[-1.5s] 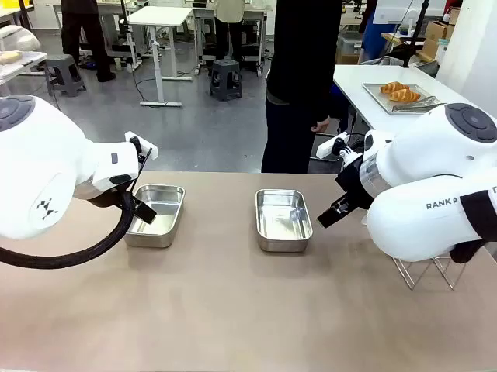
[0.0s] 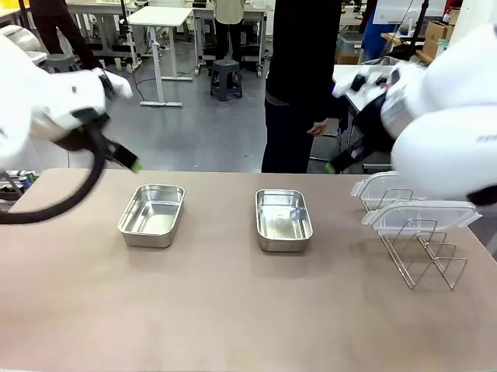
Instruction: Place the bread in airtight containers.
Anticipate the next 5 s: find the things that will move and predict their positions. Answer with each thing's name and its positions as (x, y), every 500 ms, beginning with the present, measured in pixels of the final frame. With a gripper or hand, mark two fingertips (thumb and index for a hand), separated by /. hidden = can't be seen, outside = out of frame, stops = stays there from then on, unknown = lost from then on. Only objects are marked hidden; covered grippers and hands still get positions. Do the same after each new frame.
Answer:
golden croissant: hidden hidden (405, 95) (405, 95) (405, 95) (405, 95) (405, 95) (393, 88) (378, 79) (363, 70) (318, 76)
golden croissant: hidden hidden (394, 88) (394, 88) (394, 88) (394, 88) (394, 88) (389, 82) (382, 75) (376, 68) (344, 75)
metal baking tray: hidden hidden (408, 99) (408, 99) (408, 99) (408, 99) (408, 99) (397, 93) (383, 86) (369, 78) (326, 81)
metal tongs: hidden hidden (421, 105) (421, 105) (421, 105) (421, 105) (421, 105) (402, 98) (378, 88) (354, 78) (291, 81)
hand on the left: (308, 132)/(315, 136) (310, 132)/(317, 135) (312, 132)/(319, 135) (313, 133)/(320, 135) (317, 132)/(323, 135) (322, 130)/(328, 133) (384, 111)/(392, 115) (378, 99)/(385, 104) (355, 89)/(360, 95) (332, 78)/(334, 86) (272, 74)/(270, 84)
hand on the right: outside outside outside outside outside outside outside outside outside (357, 60)/(373, 63) (352, 68)/(360, 76)
robot's left gripper: (136, 168)/(107, 153) (13, 134)/(6, 117) outside outside stops
robot's right gripper: (361, 146)/(332, 164) (455, 105)/(436, 122) outside outside outside outside stops

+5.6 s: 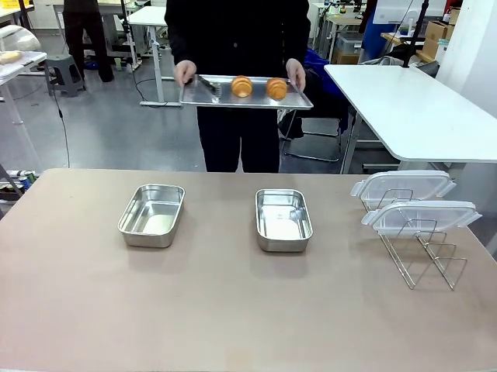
golden croissant: (241, 87) (220, 94) (217, 100) (214, 99) (212, 87) (216, 93) (220, 97) (224, 100) (226, 103) stops
golden croissant: (276, 88) (259, 93) (259, 101) (258, 102) (258, 90) (261, 93) (264, 97) (266, 100) (267, 104) stops
metal baking tray: (245, 92) (221, 99) (218, 107) (215, 107) (213, 96) (218, 100) (222, 104) (226, 107) (228, 110) stops
metal tongs: (203, 86) (172, 97) (164, 100) (158, 97) (155, 87) (163, 96) (169, 101) (173, 104) (177, 107) stops
hand on the left: (189, 77)/(182, 86) (163, 85)/(155, 95) (157, 88)/(149, 98) (150, 86)/(142, 96) (143, 76)/(134, 86) (152, 86)/(143, 96) (158, 90)/(148, 100) (162, 93)/(152, 102) (164, 95)/(155, 104) stops
hand on the right: (293, 80)/(301, 90) (284, 85)/(291, 96) (287, 94)/(293, 106) (288, 96)/(293, 108) (285, 86)/(292, 95) (289, 88)/(296, 97) (292, 92)/(298, 101) (294, 97)/(300, 105) (295, 100)/(300, 108) stops
robot's left gripper: outside outside outside outside outside outside (39, 139)/(31, 127) (94, 142)/(66, 136) (104, 164)/(70, 164) (103, 162)/(68, 162) (131, 183)/(95, 179)
robot's right gripper: outside outside outside outside outside outside (458, 129)/(454, 147) (372, 147)/(346, 163) (351, 188)/(319, 198) (354, 184)/(322, 194) (339, 203)/(302, 208)

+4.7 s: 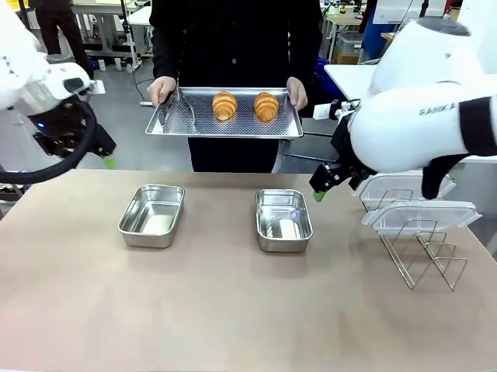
stainless steel container: (152, 215) (152, 215) (152, 215) (152, 215) (150, 216) (146, 215) (145, 211) (144, 187) (145, 166) stops
stainless steel container: (283, 220) (283, 220) (283, 220) (283, 220) (283, 220) (286, 220) (289, 218) (296, 193) (305, 172) stops
metal tongs: (175, 109) (175, 108) (175, 107) (173, 107) (171, 107) (172, 108) (173, 107) (172, 105) (172, 103) (186, 92) (198, 81)
hand on the left: (162, 97)/(155, 106) (162, 97)/(155, 106) (163, 97)/(155, 106) (162, 96)/(154, 106) (160, 97)/(153, 106) (160, 97)/(153, 106) (161, 96)/(153, 105) (161, 95)/(152, 104) (171, 89)/(154, 102) (191, 79)/(172, 94) (202, 72)/(187, 85)
robot's left gripper: (116, 170)/(82, 169) (132, 189)/(96, 185) (136, 208)/(100, 205) (139, 216)/(104, 215) (135, 217)/(110, 217) (128, 219)/(122, 218) (127, 217)/(125, 216) (128, 190)/(126, 190) (126, 167)/(124, 167) stops
robot's right gripper: (349, 192)/(315, 200) (335, 206)/(299, 209) (332, 221)/(297, 221) (327, 227)/(293, 226) (311, 228)/(305, 227) (311, 227)/(304, 227) (309, 226)/(307, 226) (316, 201)/(314, 201) (330, 175)/(328, 175) stops

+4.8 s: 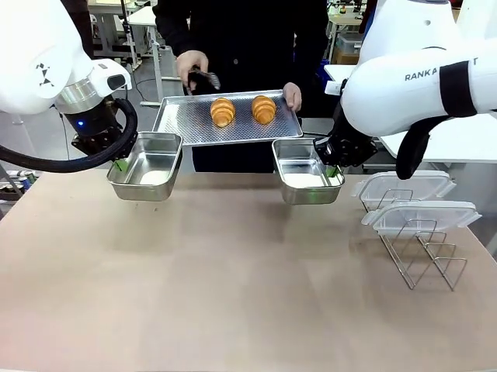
stainless steel container: (145, 166) (145, 166) (145, 166) (145, 166) (145, 166) (145, 166) (145, 166) (145, 166) (141, 177) (129, 205) (131, 218)
golden croissant: (222, 112) (209, 102) (189, 107) (152, 161) (152, 168) (152, 168) (152, 168) (152, 168) (148, 179) (135, 208) (137, 221)
golden croissant: (263, 109) (267, 109) (270, 109) (271, 106) (267, 104) (255, 102) (237, 99) (225, 97) (238, 97) (260, 102) (261, 103)
metal baking tray: (226, 119) (229, 119) (233, 118) (236, 117) (231, 114) (217, 110) (200, 106) (189, 103) (199, 103) (220, 107) (221, 109)
metal tongs: (200, 82) (197, 80) (186, 89) (152, 128) (154, 121) (164, 106) (148, 102) (137, 98) (148, 99) (169, 102) (212, 91)
hand on the left: (204, 73)/(189, 87) (200, 71)/(185, 83) (190, 77)/(173, 87) (163, 109)/(138, 114) (166, 104)/(141, 110) (174, 98)/(151, 105) (158, 97)/(135, 101) (146, 95)/(124, 98) (159, 94)/(135, 95) (181, 95)/(159, 97) (212, 82)/(196, 91)
hand on the right: (290, 105)/(297, 111) (293, 105)/(299, 111) (295, 105)/(301, 110) (295, 101)/(301, 106) (291, 100)/(297, 105) (280, 98)/(285, 105) (264, 96)/(270, 103) (253, 95)/(259, 102) (265, 95)/(270, 102) (287, 99)/(293, 106) (288, 101)/(294, 108)
robot's left gripper: (126, 170)/(124, 170) (126, 170)/(124, 170) (126, 170)/(124, 170) (126, 170)/(124, 170) (126, 170)/(124, 170) (126, 170)/(124, 170) (126, 170)/(124, 170) (126, 170)/(124, 170) (122, 181)/(120, 181) (110, 212)/(108, 212) (112, 225)/(110, 225)

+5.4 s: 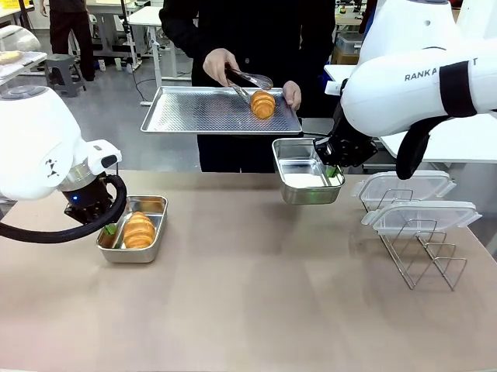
stainless steel container: (308, 171) (308, 171) (308, 171) (308, 171) (308, 171) (308, 171) (308, 171) (306, 181) (304, 198) (302, 215) (300, 227)
golden croissant: (262, 105) (259, 97) (294, 153) (301, 173) (301, 173) (301, 173) (301, 173) (299, 183) (297, 201) (296, 218) (294, 229)
metal baking tray: (222, 110) (222, 109) (232, 108) (238, 109) (221, 108) (183, 103) (183, 100) (210, 93) (254, 82) (299, 72) (344, 61)
metal tongs: (246, 83) (245, 85) (281, 127) (276, 132) (193, 94) (136, 96) (133, 96) (168, 91) (229, 84) (291, 76) (355, 65)
hand on the left: (237, 71)/(225, 86) (235, 69)/(224, 84) (271, 98)/(257, 113) (271, 109)/(252, 125) (192, 84)/(171, 99) (144, 92)/(120, 95) (144, 90)/(119, 93) (173, 87)/(154, 91) (223, 82)/(213, 89) (273, 78)/(272, 87) (339, 71)/(342, 80)
hand on the right: (290, 102)/(295, 109) (287, 100)/(293, 107) (294, 98)/(299, 103) (296, 97)/(302, 102) (284, 99)/(290, 105) (253, 95)/(259, 104) (253, 92)/(259, 100) (264, 82)/(271, 88) (283, 68)/(290, 72) (301, 53)/(308, 55) (320, 45)/(327, 48)
robot's left gripper: (115, 235)/(113, 235) (128, 231)/(98, 231) (118, 191)/(92, 193) (78, 131)/(67, 130) (21, 143)/(27, 134) (24, 145)/(29, 136) stops
robot's right gripper: (331, 176)/(329, 176) (331, 176)/(329, 176) (331, 176)/(329, 176) (331, 177)/(329, 176) (331, 177)/(329, 177) (331, 177)/(329, 177) (331, 177)/(329, 177) (331, 177)/(329, 177) (329, 200)/(327, 200) (324, 222)/(322, 222) (321, 235)/(319, 235)

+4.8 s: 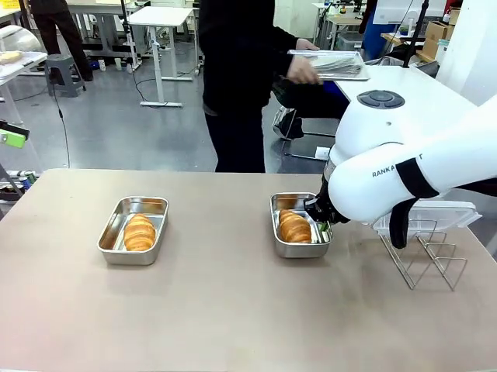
metal baking tray: (328, 65) (368, 56) hidden (401, 98) stops
metal tongs: (334, 67) (386, 60) hidden (419, 105) (416, 105) stops
hand on the left: (315, 74)/(319, 83) (375, 67)/(377, 75) outside (400, 113)/(408, 118) (400, 114)/(408, 118) (396, 114)/(407, 119) (394, 113)/(408, 119) (356, 116)/(368, 122) (307, 127)/(316, 133) (306, 127)/(315, 132) (316, 126)/(325, 128)
hand on the right: (312, 48)/(319, 50) (332, 40)/(339, 43) (353, 53)/(360, 56) outside outside outside outside (342, 74)/(346, 77) outside outside outside
robot's right gripper: (322, 232)/(320, 231) (336, 233)/(306, 232) (339, 198)/(305, 194) (341, 134)/(310, 128) (380, 124)/(363, 126) (408, 146)/(407, 159) (407, 150)/(405, 164) (408, 149)/(406, 163) (414, 158)/(418, 182) (429, 177)/(452, 211) (429, 194)/(446, 226)

